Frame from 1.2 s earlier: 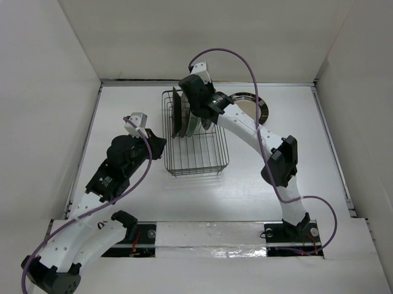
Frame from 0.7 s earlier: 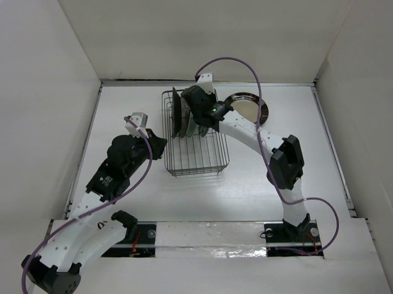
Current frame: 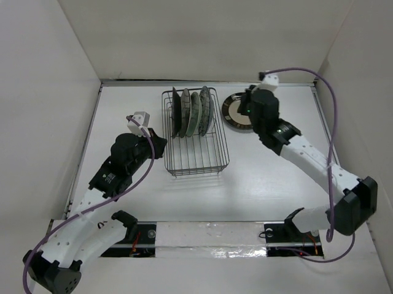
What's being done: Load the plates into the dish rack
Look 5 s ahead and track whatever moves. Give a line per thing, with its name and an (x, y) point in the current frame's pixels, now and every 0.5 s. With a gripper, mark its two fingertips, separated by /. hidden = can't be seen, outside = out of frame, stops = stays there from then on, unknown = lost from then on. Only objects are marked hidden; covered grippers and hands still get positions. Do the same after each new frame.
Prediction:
cream plate with dark patterned rim: (245, 110) (245, 110) (244, 110) (245, 111) (253, 96) (243, 85) (228, 89) (220, 100) (214, 107) (212, 110) (212, 110)
robot's left gripper: (165, 139)/(166, 139) (157, 135)/(164, 135) (155, 135)/(164, 135) (154, 134)/(162, 134) (155, 134)/(163, 134) (157, 135)/(165, 135) stops
robot's right gripper: (242, 96)/(242, 96) (263, 120)/(271, 128) (252, 117)/(256, 124) (252, 121)/(252, 121) (267, 109)/(267, 109) (256, 81)/(256, 81) (239, 95)/(239, 95) (230, 98)/(230, 98) (221, 104)/(221, 104) (213, 108)/(218, 109) (212, 102)/(226, 103)

